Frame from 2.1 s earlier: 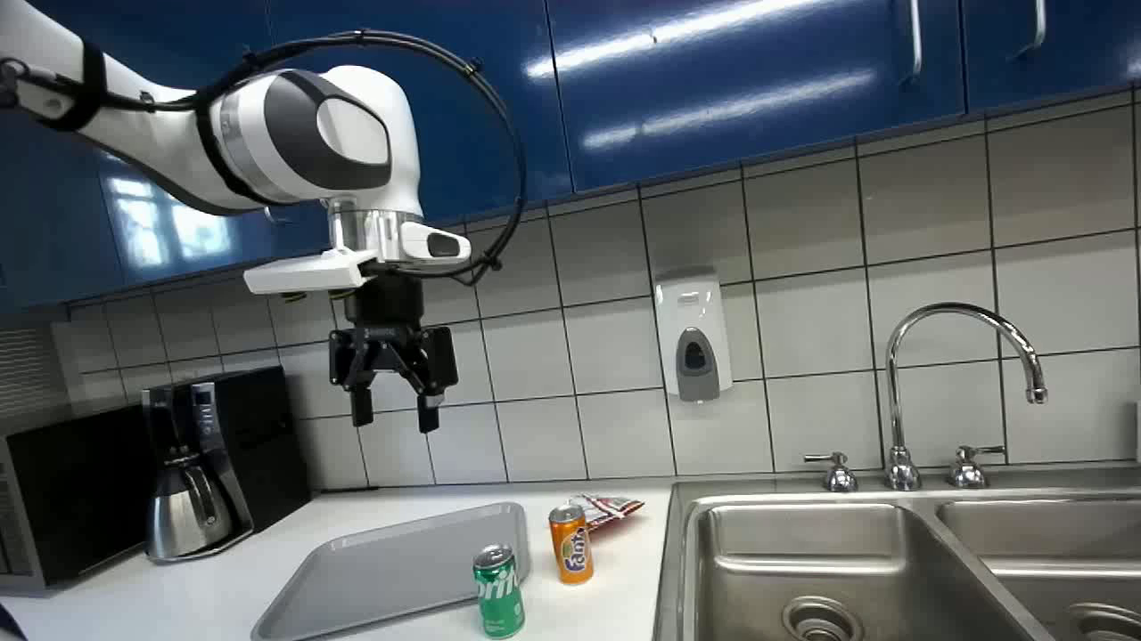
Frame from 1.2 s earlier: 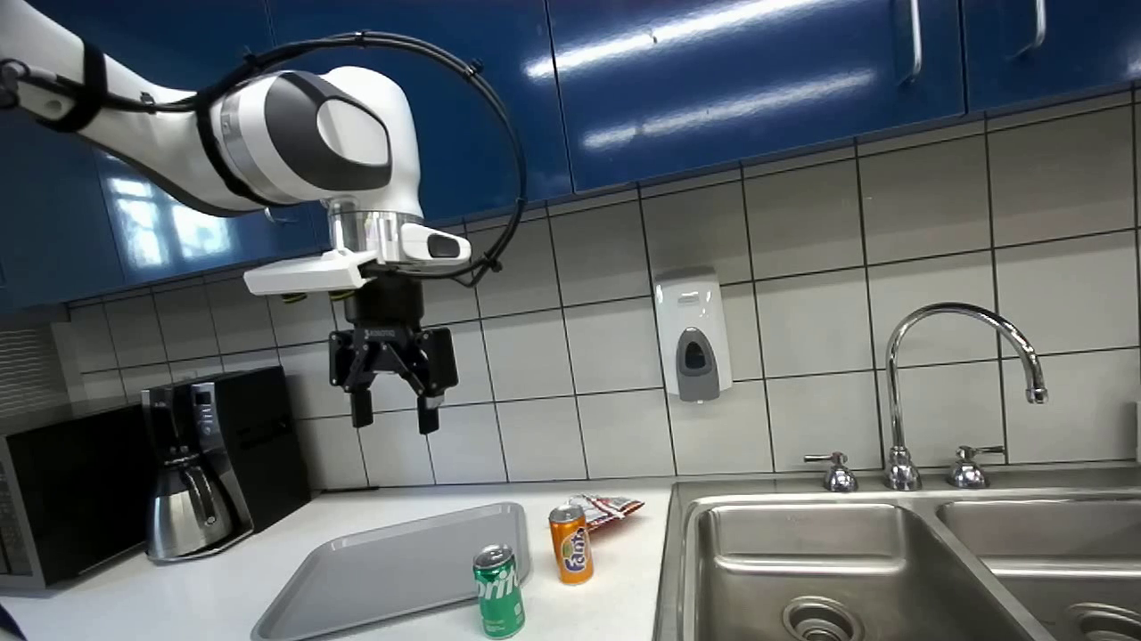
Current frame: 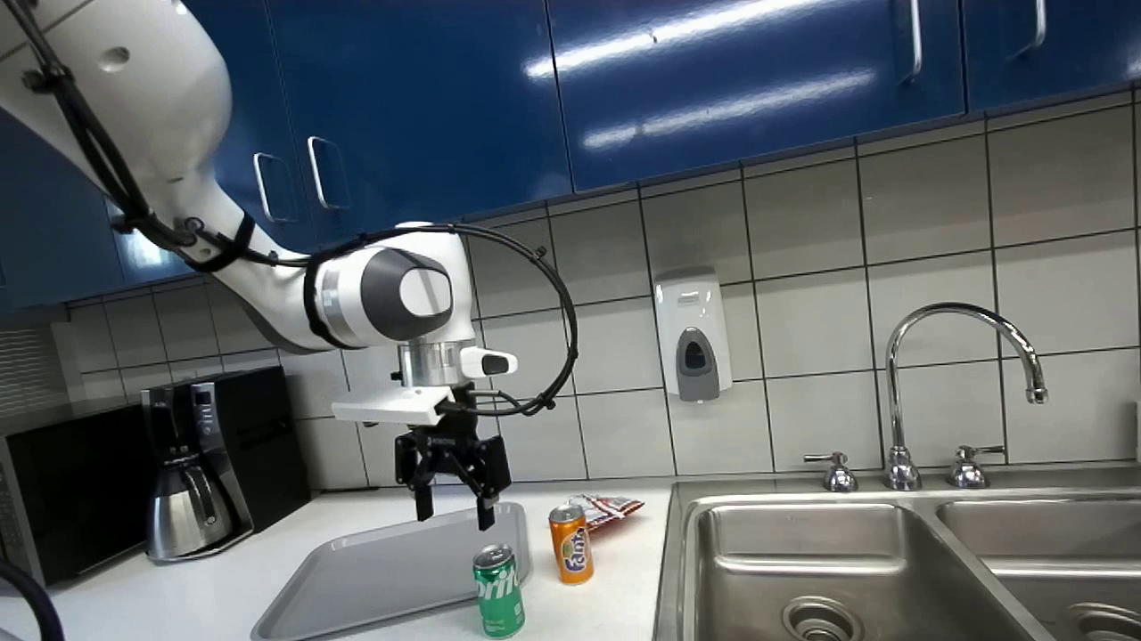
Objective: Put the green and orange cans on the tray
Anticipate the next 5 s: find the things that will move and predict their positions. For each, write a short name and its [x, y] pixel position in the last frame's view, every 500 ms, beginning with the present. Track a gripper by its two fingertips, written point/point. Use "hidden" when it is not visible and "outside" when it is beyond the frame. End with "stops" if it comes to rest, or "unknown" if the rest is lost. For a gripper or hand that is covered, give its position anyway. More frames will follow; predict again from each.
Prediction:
green Sprite can: [499, 593] [499, 593] [499, 593] [499, 593] [499, 593] [499, 593] [498, 593] [498, 593] [488, 583] [466, 559] [444, 535]
gripper: [487, 526]/[428, 519] [511, 539]/[453, 535] [525, 543]/[468, 540] [528, 549]/[473, 546] [525, 570]/[470, 567] [526, 580]/[470, 576] [525, 585]/[470, 581] [517, 590]/[475, 587] [511, 583]/[473, 581] [483, 539]/[445, 540] [466, 521]/[429, 523]

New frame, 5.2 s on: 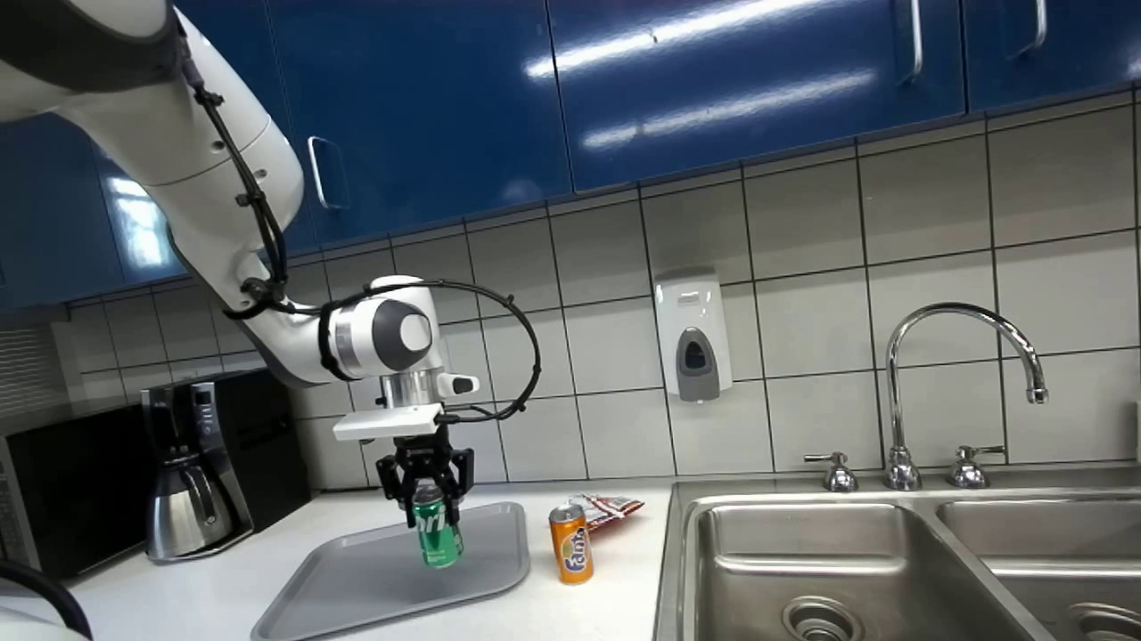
green Sprite can: [435, 525] [419, 534] [412, 538] [413, 548] stops
gripper: [453, 523]/[416, 526] [436, 530]/[400, 534] [428, 533]/[393, 537] [427, 545]/[392, 550] [436, 540]/[387, 548] [435, 521]/[381, 531] [432, 488]/[378, 498] [459, 492]/[405, 501] [508, 485]/[454, 491] [549, 483]/[495, 487] [573, 484]/[519, 486]

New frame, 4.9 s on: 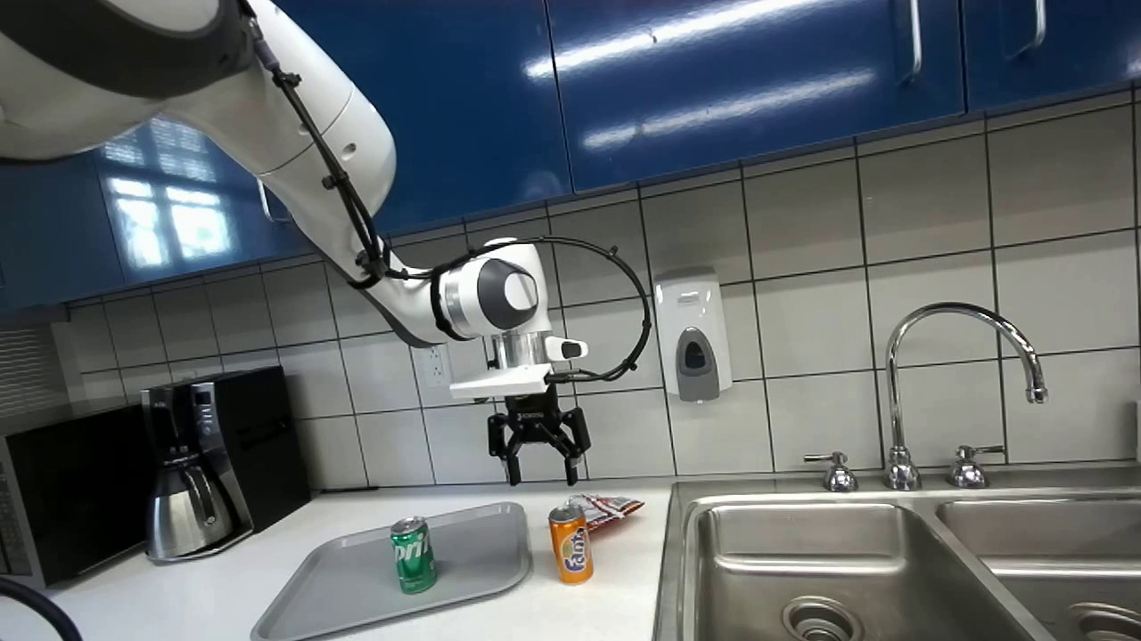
gripper: [573, 484]/[518, 485] [574, 486]/[519, 487] [583, 490]/[529, 489] [584, 489]/[530, 488] [584, 491]/[530, 490] [590, 494]/[536, 494] [597, 500]/[545, 500] [601, 510]/[549, 509] [603, 526]/[551, 526] [603, 540]/[552, 540] [601, 540]/[549, 540]

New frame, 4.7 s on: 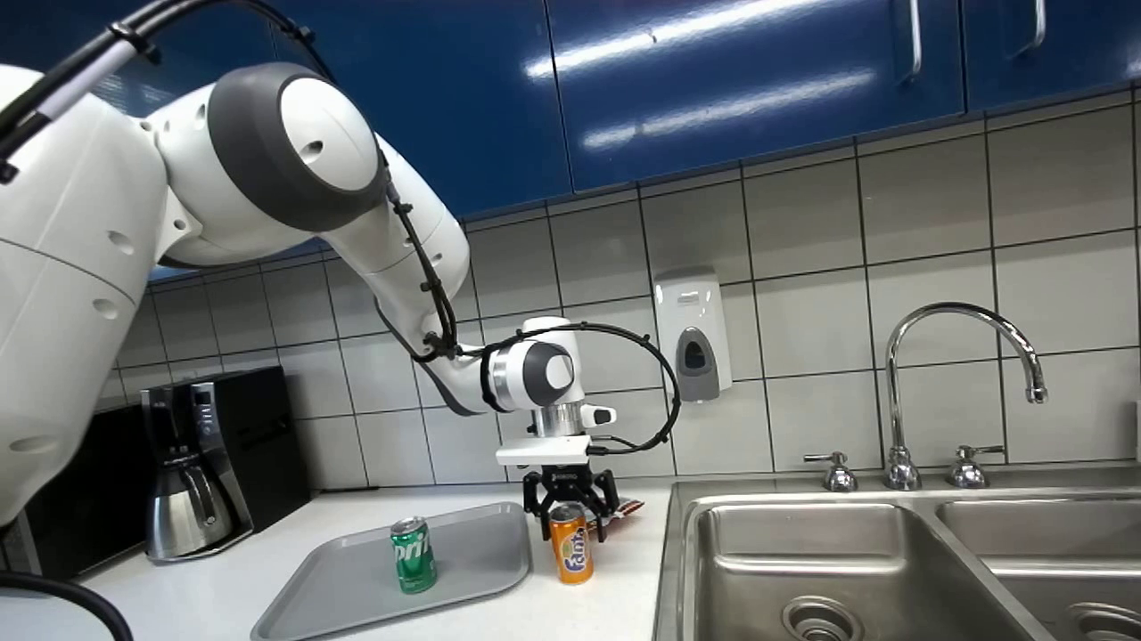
orange Fanta can: [570, 545] [571, 545] [574, 545] [568, 535] [544, 514] [515, 519] [489, 524] [480, 527] stops
gripper: [602, 540]/[550, 540] [601, 540]/[550, 541] [594, 545]/[559, 545] [589, 533]/[554, 534] [562, 514]/[528, 516] [530, 516]/[496, 519] [507, 523]/[473, 529] [498, 522]/[465, 529] [499, 526]/[466, 532] [506, 513]/[459, 523] [508, 486]/[460, 497]

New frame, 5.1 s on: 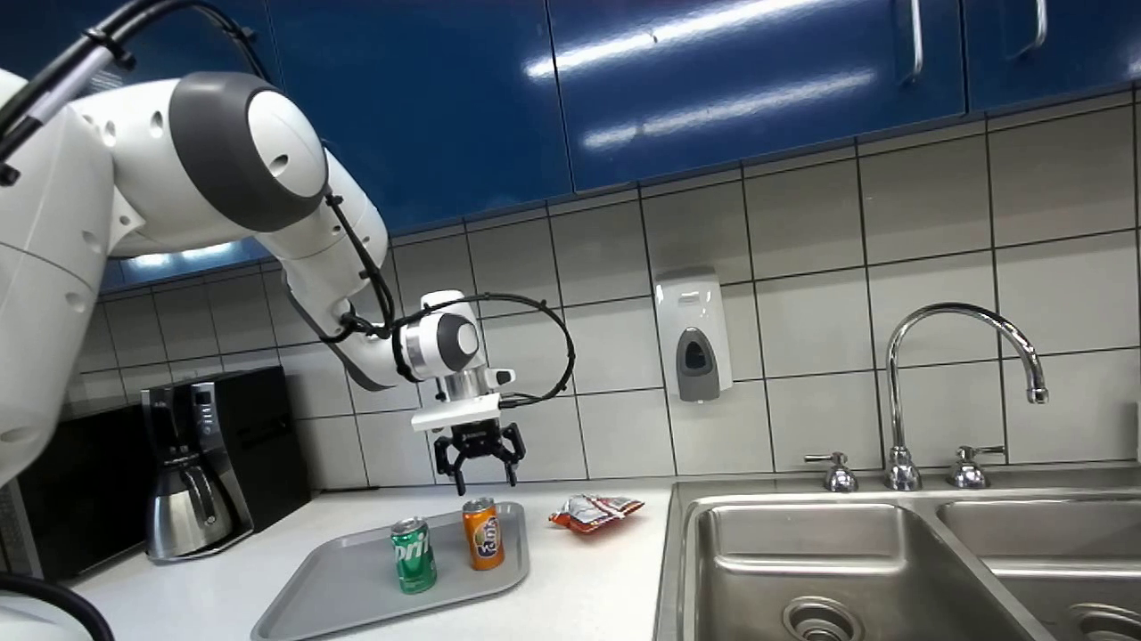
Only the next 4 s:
gripper: [512, 484]/[465, 494] [548, 483]/[499, 491] [562, 482]/[511, 490] [570, 492]/[515, 498] [565, 506]/[507, 510] [565, 506]/[507, 511] [565, 506]/[507, 511] [557, 522]/[496, 527] [540, 538]/[476, 543]

